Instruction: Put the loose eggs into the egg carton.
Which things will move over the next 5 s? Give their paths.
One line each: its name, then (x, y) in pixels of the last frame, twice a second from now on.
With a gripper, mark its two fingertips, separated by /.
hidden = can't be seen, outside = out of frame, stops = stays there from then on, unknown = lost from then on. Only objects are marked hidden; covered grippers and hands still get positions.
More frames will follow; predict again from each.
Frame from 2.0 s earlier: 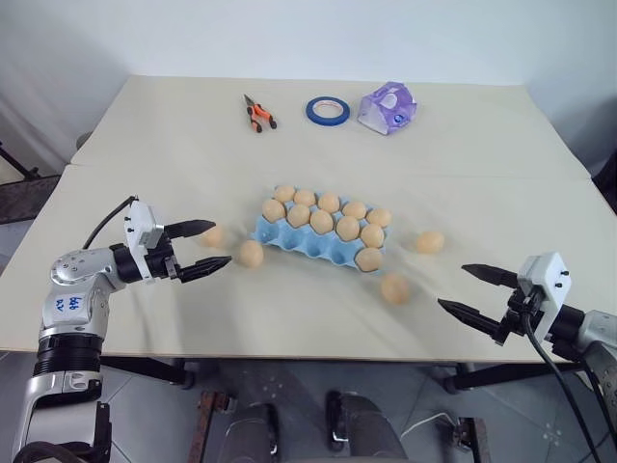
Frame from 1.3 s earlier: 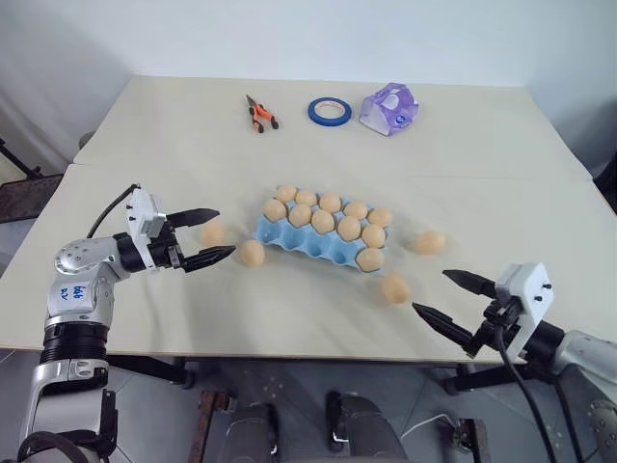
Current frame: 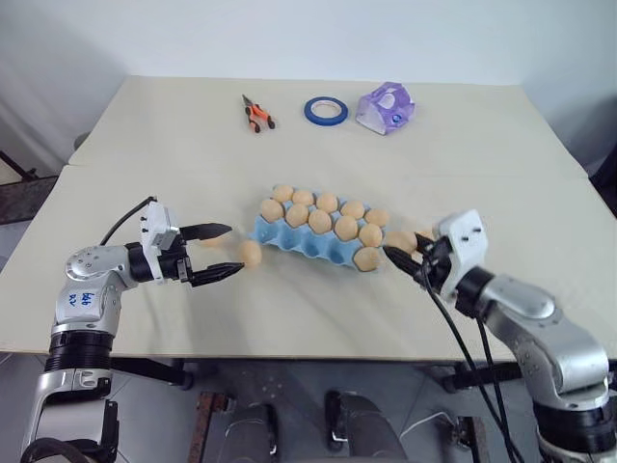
brown egg: (400, 244) (356, 231) (339, 249) stops
brown egg: (430, 242) (430, 242) (430, 242) (430, 242) (430, 242) (432, 242) (431, 239) (391, 200) (313, 225) (309, 245) (312, 245)
left gripper: (232, 228)/(245, 264) (231, 227)/(245, 264) (228, 227)/(242, 264) (230, 226)/(244, 264) (226, 221)/(239, 260) (225, 217)/(239, 257) (222, 218)/(238, 257) (221, 218)/(236, 257) (192, 229)/(211, 265) (182, 233)/(203, 268) (176, 244)/(204, 272)
right gripper: (413, 232)/(382, 246) (369, 221)/(342, 236) (349, 222)/(321, 247) (439, 252)/(409, 281) (493, 263)/(461, 291) (457, 233)/(424, 252) (442, 229)/(413, 241) (401, 191)/(373, 205) (322, 213)/(298, 233) (312, 219)/(287, 248) (352, 227)/(330, 259)

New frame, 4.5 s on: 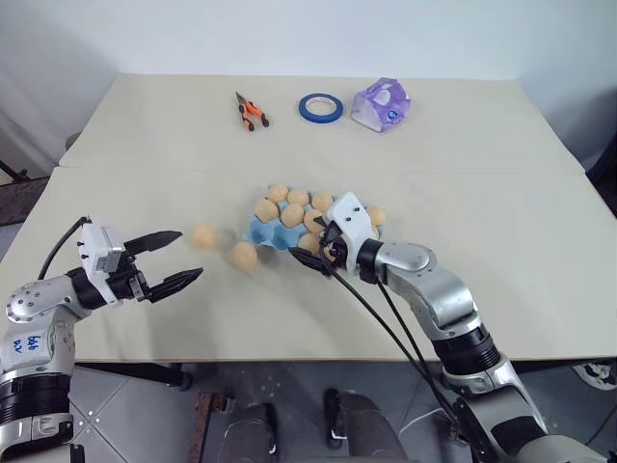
brown egg: (335, 249) (338, 249) (341, 250) (343, 250) stops
brown egg: (309, 245) (312, 245) (314, 245) (316, 245) stops
brown egg: (245, 256) (247, 255) (250, 254) (252, 254) (252, 253) (253, 252) (278, 239) (300, 224) (298, 235) stops
brown egg: (203, 236) (207, 236) (210, 235) (213, 234) (217, 233) (222, 232) (224, 230) (224, 231) (220, 232) stops
left gripper: (182, 233)/(203, 268) (176, 244)/(204, 272) (170, 254)/(205, 276) (194, 259)/(231, 278) (216, 251)/(247, 265) (239, 242)/(264, 253) (274, 225)/(297, 236) (294, 209)/(319, 223) (271, 217)/(303, 237) (198, 235)/(232, 252) (147, 234)/(181, 250)
right gripper: (312, 219)/(287, 248) (352, 227)/(330, 259) (391, 234)/(373, 271) (423, 237)/(407, 277) (420, 238)/(402, 276) (416, 238)/(396, 275) (416, 243)/(396, 280) (421, 250)/(399, 287) (422, 248)/(400, 286) (421, 245)/(400, 282) (419, 239)/(399, 277)

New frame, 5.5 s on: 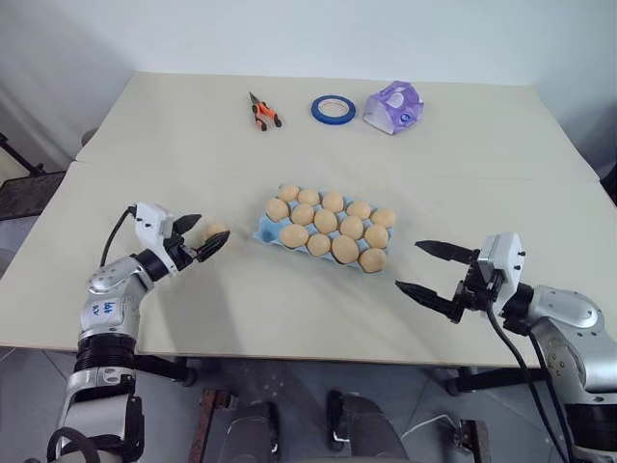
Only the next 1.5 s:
brown egg: (215, 232) (214, 227) (264, 212) (270, 224)
left gripper: (202, 215)/(230, 231) (211, 215)/(228, 222) (265, 199)/(279, 211) (270, 190)/(290, 216)

